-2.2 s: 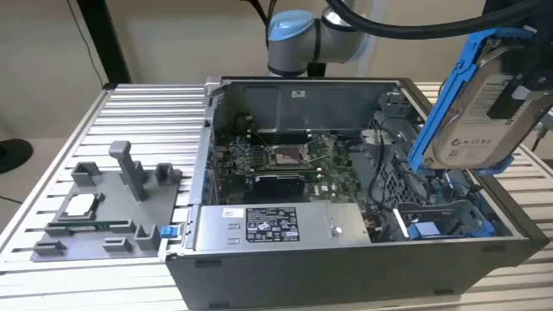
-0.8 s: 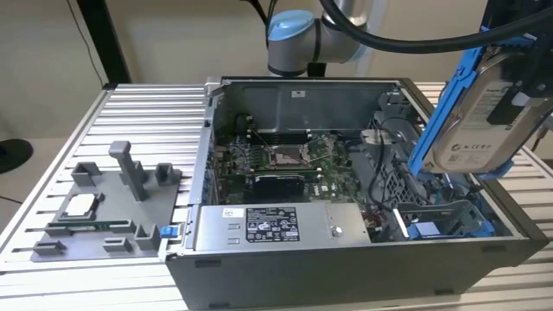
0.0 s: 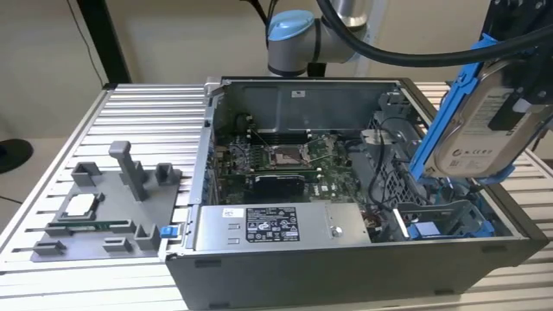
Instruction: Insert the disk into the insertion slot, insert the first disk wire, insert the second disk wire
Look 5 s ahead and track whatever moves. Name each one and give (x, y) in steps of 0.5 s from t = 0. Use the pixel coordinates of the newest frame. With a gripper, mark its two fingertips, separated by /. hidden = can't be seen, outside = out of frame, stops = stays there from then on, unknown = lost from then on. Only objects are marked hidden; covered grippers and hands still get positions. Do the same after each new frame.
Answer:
hard disk in blue caddy: (489, 117) (490, 121) (491, 125) (490, 129) (490, 133) (489, 137) (488, 142) (487, 146) (485, 149) stops
gripper: (489, 119)/(489, 119) (490, 123)/(490, 123) (490, 126)/(490, 126) (491, 131)/(491, 131) (491, 136)/(491, 136) (490, 140)/(490, 140) (489, 144)/(489, 144) (487, 148)/(487, 148) (485, 151)/(485, 151) stops

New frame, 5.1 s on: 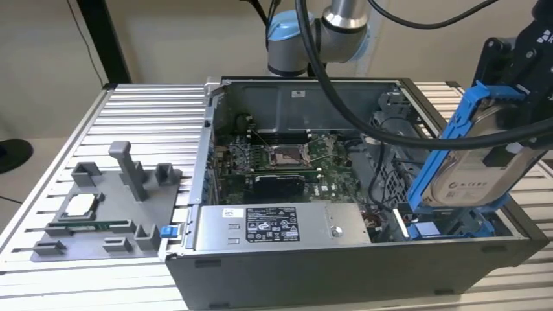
hard disk in blue caddy: (484, 152) (484, 153) (484, 154) (484, 155) (483, 155) (481, 159) (479, 163) (474, 168) stops
gripper: (484, 154)/(484, 154) (485, 155)/(485, 155) (485, 156)/(485, 156) (485, 156)/(485, 156) (484, 157)/(484, 157) (483, 160)/(483, 160) (481, 164)/(481, 164) (476, 168)/(476, 168) stops

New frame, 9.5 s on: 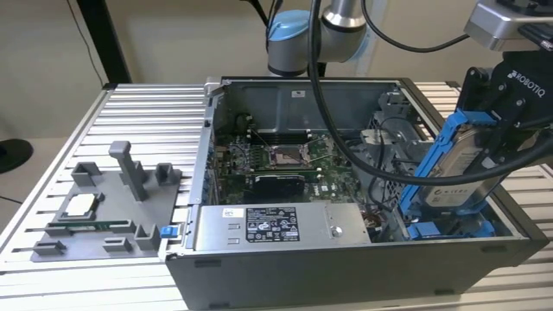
hard disk in blue caddy: (466, 166) (465, 166) (465, 166) (465, 165) (466, 163) (466, 162) (468, 162) (474, 170) (478, 176) (475, 175) (473, 173)
gripper: (465, 166)/(465, 166) (465, 166)/(465, 166) (463, 167)/(463, 167) (462, 167)/(462, 167) (463, 163)/(463, 163) (466, 158)/(466, 158) (467, 160)/(467, 160) (474, 168)/(474, 168) (479, 175)/(479, 175) (476, 176)/(476, 176) (471, 173)/(471, 173)

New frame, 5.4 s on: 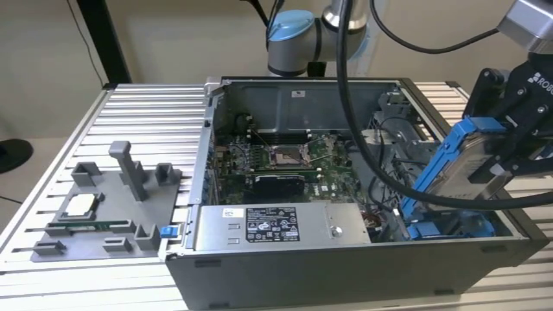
hard disk in blue caddy: (471, 171) (471, 172) (470, 174) (468, 175) (465, 178) (463, 180) (461, 182) (460, 182) (460, 182) (461, 179) (465, 171)
gripper: (469, 170)/(469, 170) (470, 170)/(470, 170) (468, 171)/(468, 171) (467, 173)/(467, 173) (466, 175)/(466, 175) (464, 177)/(464, 177) (463, 179)/(463, 179) (459, 179)/(459, 179) (457, 177)/(457, 177) (461, 175)/(461, 175) (466, 169)/(466, 169)

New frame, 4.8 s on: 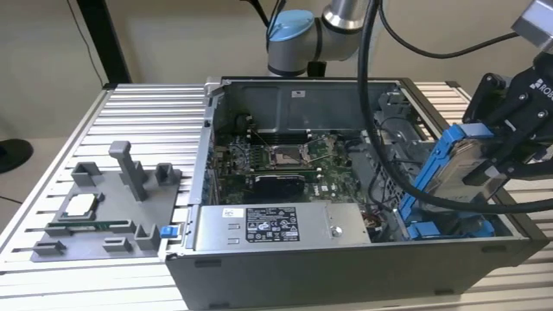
hard disk in blue caddy: (462, 176) (468, 167) (470, 164) (474, 165) (477, 167) (475, 170) (474, 173) (472, 175) (469, 176) (467, 178) (466, 180)
gripper: (464, 172)/(464, 172) (467, 165)/(467, 165) (469, 163)/(469, 163) (475, 165)/(475, 165) (476, 167)/(476, 167) (474, 169)/(474, 169) (474, 172)/(474, 172) (473, 174)/(473, 174) (469, 175)/(469, 175) (467, 176)/(467, 176) (465, 177)/(465, 177)

